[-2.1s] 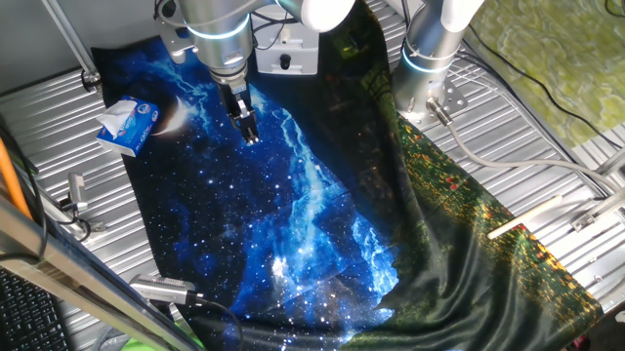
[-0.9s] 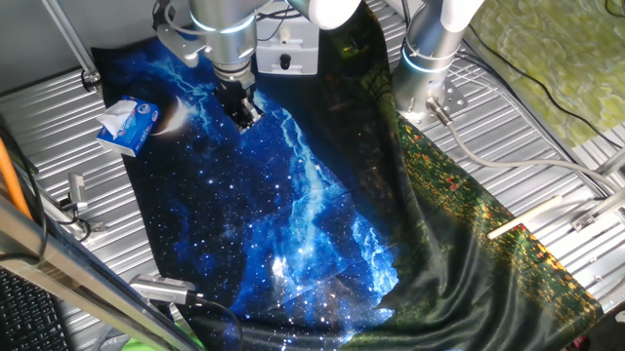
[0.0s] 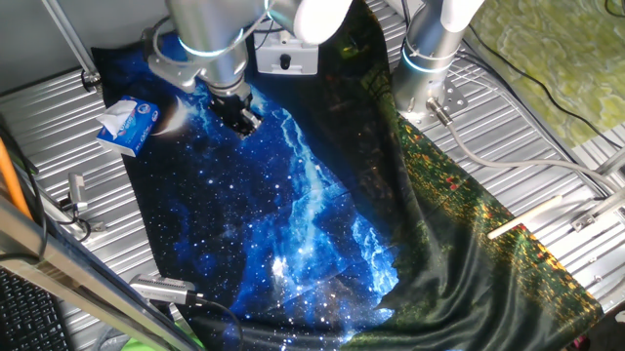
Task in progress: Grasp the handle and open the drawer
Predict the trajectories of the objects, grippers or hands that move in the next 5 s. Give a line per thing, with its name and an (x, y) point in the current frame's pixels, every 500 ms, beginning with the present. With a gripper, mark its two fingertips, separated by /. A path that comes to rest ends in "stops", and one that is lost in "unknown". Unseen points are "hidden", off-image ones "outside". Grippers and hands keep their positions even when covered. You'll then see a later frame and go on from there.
gripper: (242, 137)/(242, 137) (244, 139)/(244, 139) (251, 128)/(251, 128) (255, 121)/(255, 121) (258, 114)/(258, 114) (261, 103)/(261, 103) (261, 95)/(261, 95) stops

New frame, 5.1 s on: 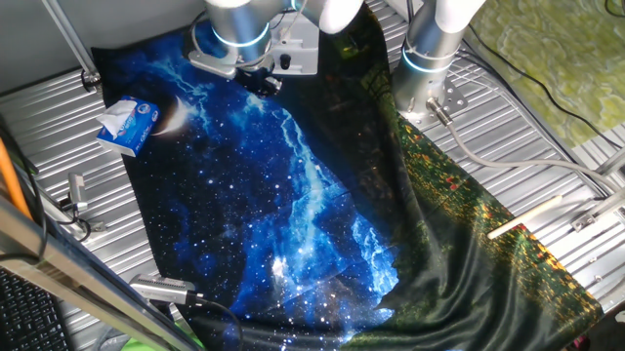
gripper: (260, 97)/(260, 97) (260, 97)/(260, 97) (261, 96)/(261, 96) (260, 97)/(260, 97) (260, 97)/(260, 97) (261, 95)/(261, 95) (265, 94)/(261, 94) (275, 90)/(268, 89) (284, 83)/(277, 82) (290, 77)/(283, 76) (290, 77)/(283, 76)

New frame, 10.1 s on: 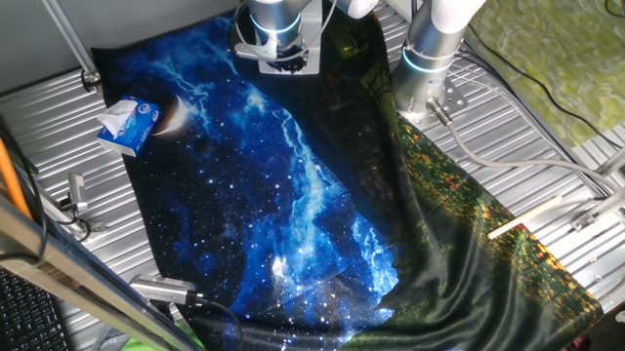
white drawer box with black knob: (290, 40) (290, 42) (290, 44) (289, 46) (289, 48) (288, 51) stops
gripper: (290, 73)/(282, 72) (289, 75)/(282, 74) (289, 76)/(281, 75) (288, 79)/(281, 78) (287, 81)/(280, 80) (286, 84)/(279, 82) (285, 86)/(278, 84) stops

